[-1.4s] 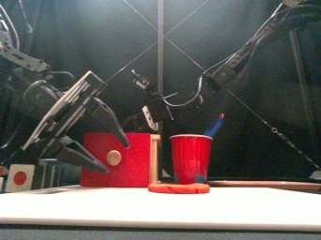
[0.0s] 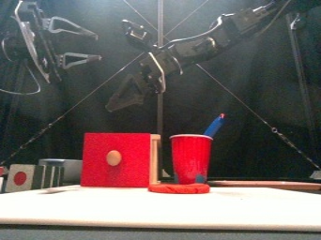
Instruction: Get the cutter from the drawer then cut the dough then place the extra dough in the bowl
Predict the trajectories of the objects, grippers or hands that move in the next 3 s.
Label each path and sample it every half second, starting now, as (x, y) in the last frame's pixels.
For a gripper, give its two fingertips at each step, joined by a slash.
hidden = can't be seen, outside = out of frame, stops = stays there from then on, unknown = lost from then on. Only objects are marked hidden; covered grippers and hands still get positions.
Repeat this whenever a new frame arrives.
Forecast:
left gripper: (97, 38)/(100, 58) (91, 43)/(94, 62) (91, 44)/(94, 62) (90, 47)/(92, 65) (89, 51)/(92, 68) (88, 57)/(90, 74) (88, 61)/(89, 78)
right gripper: (110, 111)/(106, 107) (120, 124)/(113, 119) (127, 139)/(121, 135) (131, 147)/(121, 142) (127, 149)/(122, 145) (123, 133)/(119, 129) (119, 115)/(116, 111)

